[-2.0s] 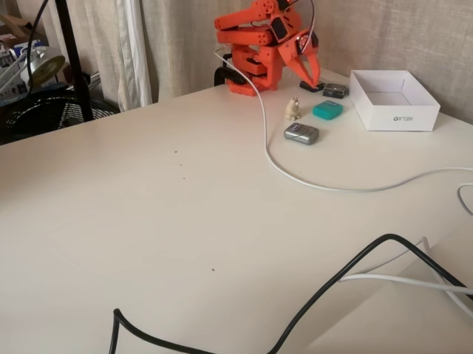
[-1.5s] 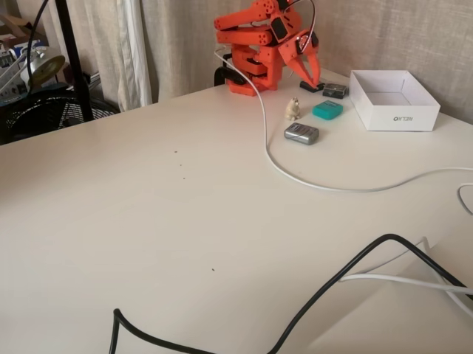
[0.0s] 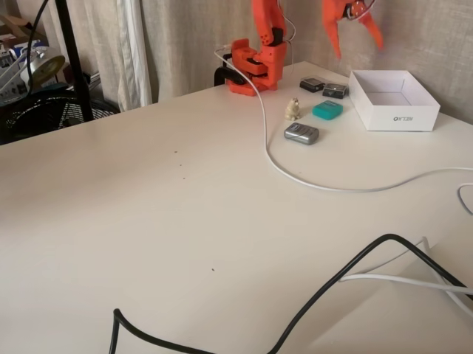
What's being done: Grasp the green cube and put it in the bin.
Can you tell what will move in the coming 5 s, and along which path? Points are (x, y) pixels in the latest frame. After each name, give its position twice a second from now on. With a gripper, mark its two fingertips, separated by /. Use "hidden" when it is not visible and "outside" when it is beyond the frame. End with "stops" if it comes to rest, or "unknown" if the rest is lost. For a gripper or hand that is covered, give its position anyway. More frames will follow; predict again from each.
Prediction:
teal rounded block: (327, 110) (327, 110) (327, 110) (327, 110) (325, 109) (323, 109) (322, 109) (338, 102) (389, 61) (392, 72) (389, 97)
orange gripper: (339, 59)/(381, 49) (314, 83)/(356, 84) (307, 99)/(347, 103) (305, 109)/(343, 113) (305, 111)/(340, 114) (308, 110)/(338, 114) (310, 109)/(335, 112) (326, 104)/(353, 103) (378, 70)/(400, 55) (381, 82)/(403, 65) (377, 93)/(408, 72)

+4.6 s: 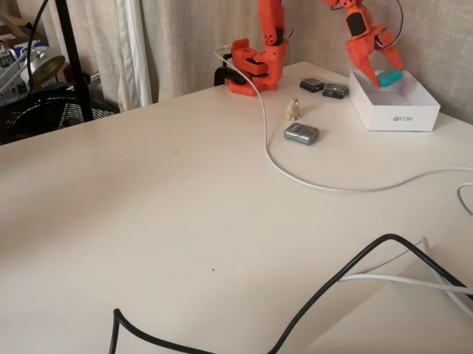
teal rounded block: (389, 77) (389, 102) stops
orange gripper: (378, 87)/(401, 71) (377, 94)/(410, 72) (378, 66)/(406, 41) (378, 37)/(401, 10) (321, 76)/(344, 59) (307, 91)/(324, 83) (307, 91)/(310, 88) stops

